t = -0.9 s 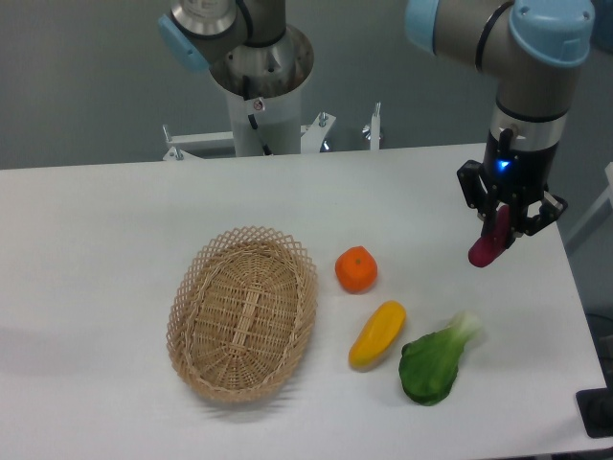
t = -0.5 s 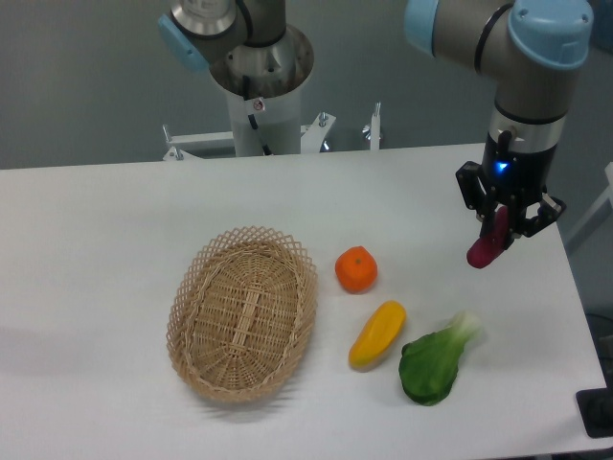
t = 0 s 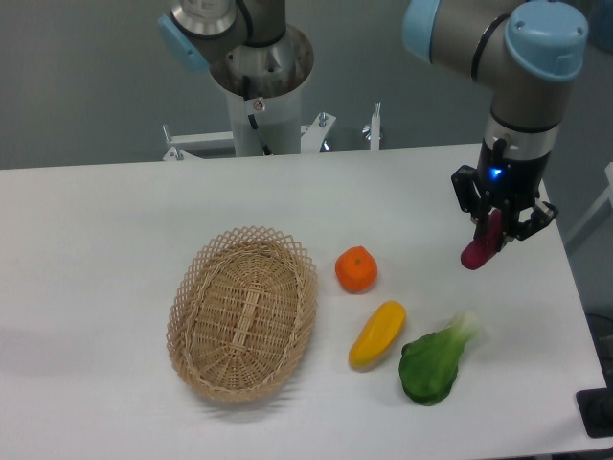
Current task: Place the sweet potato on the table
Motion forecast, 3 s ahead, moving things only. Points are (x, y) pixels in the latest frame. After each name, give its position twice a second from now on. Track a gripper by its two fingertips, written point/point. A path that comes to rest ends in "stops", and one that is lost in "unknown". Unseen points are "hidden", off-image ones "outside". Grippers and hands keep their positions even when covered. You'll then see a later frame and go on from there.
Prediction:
purple sweet potato: (485, 240) (466, 264) (447, 270) (427, 268) stops
gripper: (496, 243)/(485, 238) (478, 268)/(469, 263) (459, 272)/(451, 267) (435, 269)/(426, 263) (463, 275)/(422, 248) (516, 263)/(465, 241) (574, 223)/(512, 201)

